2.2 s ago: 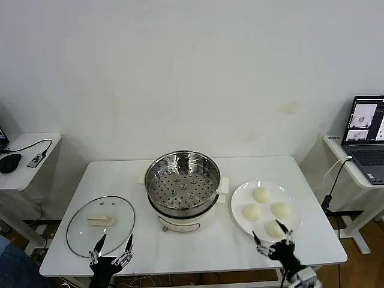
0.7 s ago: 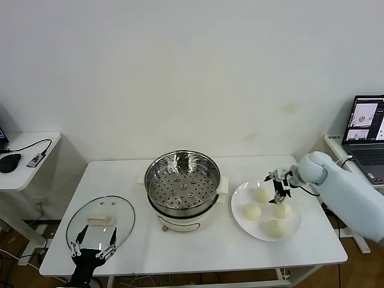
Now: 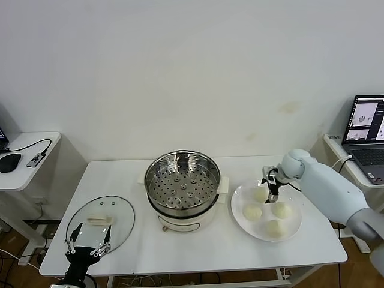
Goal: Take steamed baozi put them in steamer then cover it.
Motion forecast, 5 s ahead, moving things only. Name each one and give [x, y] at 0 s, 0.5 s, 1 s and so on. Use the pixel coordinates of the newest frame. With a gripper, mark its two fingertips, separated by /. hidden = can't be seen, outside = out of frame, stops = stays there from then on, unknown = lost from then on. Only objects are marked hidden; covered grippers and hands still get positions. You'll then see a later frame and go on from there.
white baozi: [261, 194] [261, 194] [262, 185] [247, 162] [215, 149] [186, 161] [180, 168] stops
robot's left gripper: [81, 223]/[109, 226] [79, 223]/[108, 226] [81, 223]/[110, 226] [88, 222]/[115, 224] [90, 221]/[117, 224] [90, 220]/[117, 222] [91, 219]/[117, 222] [91, 219]/[118, 222] [90, 217]/[117, 220] stops
robot's right gripper: [261, 187]/[264, 204] [262, 189]/[264, 202] [262, 176]/[264, 189] [240, 145]/[243, 159] [195, 146]/[202, 159] [175, 165]/[187, 174] [172, 166]/[186, 172] [173, 162]/[193, 169] [193, 144]/[209, 161] [237, 157]/[247, 178] [256, 183]/[265, 203]

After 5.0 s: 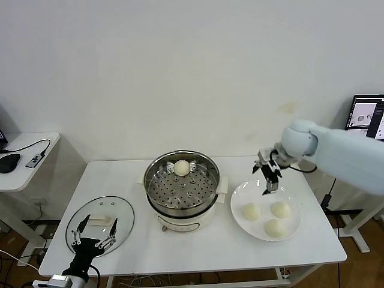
white baozi: [252, 212] [252, 212] [252, 212] [251, 211] [252, 202] [235, 182] [206, 157] [188, 168] [169, 178] [162, 182] [162, 182]
robot's right gripper: [256, 183]/[265, 203] [253, 198]/[260, 218] [251, 204]/[258, 223] [249, 206]/[255, 221] [252, 196]/[256, 210] [242, 160]/[246, 174] [197, 155]/[199, 170] [171, 169]/[172, 184] [163, 176]/[163, 190] [169, 164]/[171, 184] [214, 160]/[221, 182]

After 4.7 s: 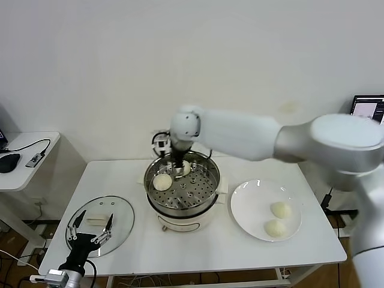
white baozi: [275, 228] [275, 228] [275, 228] [275, 228] [275, 228] [274, 227] [272, 214] [261, 186] [233, 167] [196, 179] [181, 193]
robot's left gripper: [84, 210]/[111, 214] [84, 213]/[111, 217] [84, 215]/[111, 219] [81, 216]/[109, 220] [79, 216]/[106, 220] [78, 216]/[106, 220] [78, 214]/[106, 218] [80, 211]/[107, 215] [79, 211]/[107, 214] [73, 211]/[102, 213] [72, 211]/[101, 213]
robot's right gripper: [182, 157]/[186, 178] [237, 170]/[245, 191] [271, 197]/[280, 220] [276, 213]/[285, 236] [275, 219]/[282, 240] [273, 222]/[278, 238] [273, 209]/[277, 224] [262, 173]/[265, 188] [218, 154]/[224, 169] [181, 175]/[193, 188] [174, 190]/[189, 199]

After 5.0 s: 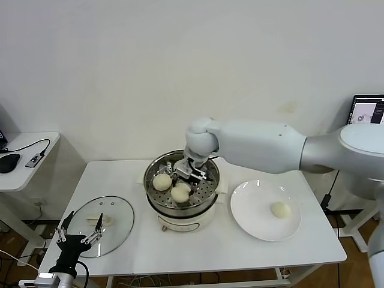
white baozi: [281, 210] [281, 210] [281, 210] [281, 210] [281, 210] [281, 210] [281, 210] [281, 210] [280, 209] [270, 190] [250, 166]
robot's left gripper: [72, 211]/[101, 213] [72, 211]/[100, 213] [72, 210]/[101, 212] [75, 207]/[103, 210] [80, 208]/[107, 211] [78, 210]/[105, 213] [76, 210]/[104, 213] [77, 210]/[105, 214] [77, 210]/[105, 214] [77, 209]/[105, 212] [81, 207]/[108, 211]
robot's right gripper: [174, 190]/[189, 199] [170, 193]/[191, 203] [182, 172]/[203, 185] [234, 158]/[247, 177] [276, 177]/[285, 198] [285, 199]/[292, 220] [282, 201]/[288, 221] [280, 202]/[285, 220] [281, 204]/[284, 218] [276, 190]/[279, 203] [250, 156]/[251, 170]

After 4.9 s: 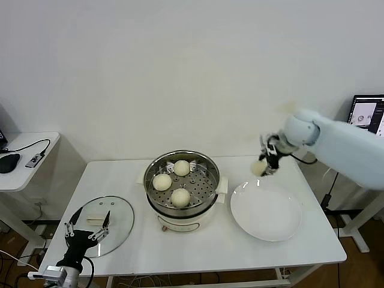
white baozi: [259, 168] [214, 160] [194, 176] [195, 179] stops
robot's left gripper: [81, 207]/[108, 211] [80, 207]/[107, 210] [77, 207]/[105, 210] [76, 207]/[104, 210] [77, 207]/[105, 210] [76, 208]/[103, 211] [75, 209]/[103, 211] [75, 211]/[103, 213] [66, 215]/[89, 227] [80, 212]/[89, 227] [87, 204]/[91, 219]
robot's right gripper: [257, 161]/[259, 175] [214, 156]/[214, 171] [197, 172]/[197, 186] [197, 176]/[197, 189] [198, 171]/[197, 190] [202, 167]/[200, 187] [199, 154]/[191, 176] [221, 145]/[203, 163] [283, 168]/[259, 176] [316, 191]/[290, 193] [323, 202]/[296, 202]

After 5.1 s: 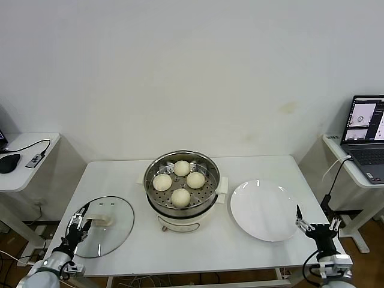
glass lid with cream handle: [100, 226] [100, 225] [99, 224] [98, 223] [92, 221] [82, 212] [94, 197] [130, 181] [157, 175] [173, 174] [177, 178]
robot's left gripper: [88, 203]/[92, 218] [93, 200]/[96, 214] [95, 201]/[97, 211] [97, 205]/[97, 207] [92, 201]/[93, 202] [75, 190]/[77, 192] [80, 173]/[81, 175] [123, 157]/[124, 159] [155, 150]/[156, 152] [170, 151]/[170, 153] [176, 154]/[176, 156]
robot's right gripper: [324, 203]/[296, 203] [322, 207]/[295, 208] [320, 210]/[293, 210] [317, 212]/[291, 212] [314, 211]/[287, 213] [309, 211]/[282, 214] [302, 211]/[276, 215] [295, 214]/[270, 218] [290, 214]/[265, 218] stops

